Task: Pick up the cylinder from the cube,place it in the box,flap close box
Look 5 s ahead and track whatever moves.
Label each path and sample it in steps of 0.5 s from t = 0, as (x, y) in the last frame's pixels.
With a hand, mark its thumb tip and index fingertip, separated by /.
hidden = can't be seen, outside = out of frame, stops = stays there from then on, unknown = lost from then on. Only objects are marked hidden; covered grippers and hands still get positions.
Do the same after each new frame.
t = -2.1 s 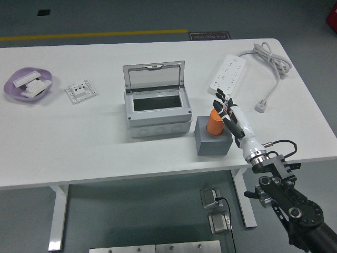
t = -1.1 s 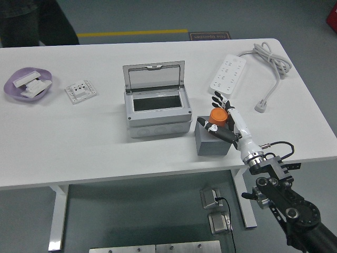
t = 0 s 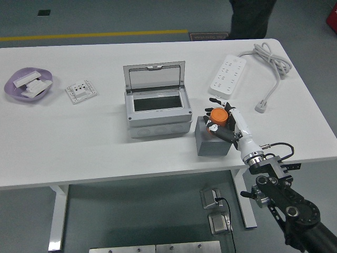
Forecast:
orange cylinder: (217, 122) (218, 122) (215, 121) (210, 106) (190, 94) (165, 89) (169, 89) (169, 89) (168, 92) (169, 102) (168, 109)
five-fingered robot hand: (205, 116)/(210, 99) (207, 115)/(206, 105) (204, 113)/(203, 104) (197, 100)/(194, 91) (180, 95)/(174, 82) (158, 99)/(151, 77) (164, 99)/(157, 75) (163, 98)/(155, 76) (158, 97)/(148, 79) (148, 100)/(144, 72) (138, 104)/(138, 63)
human hand on the right: outside outside outside outside outside (279, 17)/(280, 25) (201, 12)/(199, 21) (150, 60)/(144, 65) (154, 82)/(145, 88) stops

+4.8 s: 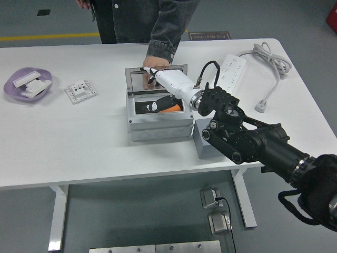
transparent hinged box lid: (156, 80) (156, 80) (156, 80) (156, 80) (156, 82) (157, 88) (158, 96) (159, 102) stops
five-fingered robot hand: (142, 108)/(141, 69) (133, 98)/(133, 55) (147, 73)/(154, 31) (161, 77)/(171, 41) (147, 89)/(153, 51) (138, 105)/(136, 68) (136, 120)/(131, 83) (148, 119)/(147, 84) (176, 100)/(182, 65) (241, 68)/(253, 39) (320, 55)/(327, 43)
human hand on the right: (155, 83)/(146, 89) (154, 83)/(145, 89) (154, 83)/(146, 89) (153, 83)/(145, 89) (153, 83)/(145, 89) (153, 83)/(145, 89) (150, 83)/(144, 87) (106, 52)/(104, 57) (64, 23)/(64, 28) outside outside
human hand on the left: (90, 5)/(88, 9) outside outside outside (62, 11)/(54, 10) (84, 11)/(79, 9) outside outside outside outside outside

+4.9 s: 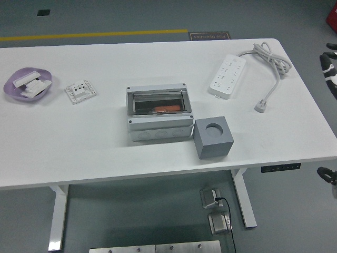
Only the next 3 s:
five-fingered robot hand: (322, 56)/(327, 45) (311, 54)/(325, 34) (288, 59)/(297, 44) (262, 67)/(267, 51) (248, 75)/(251, 58) (251, 78)/(252, 63) (258, 80)/(258, 65)

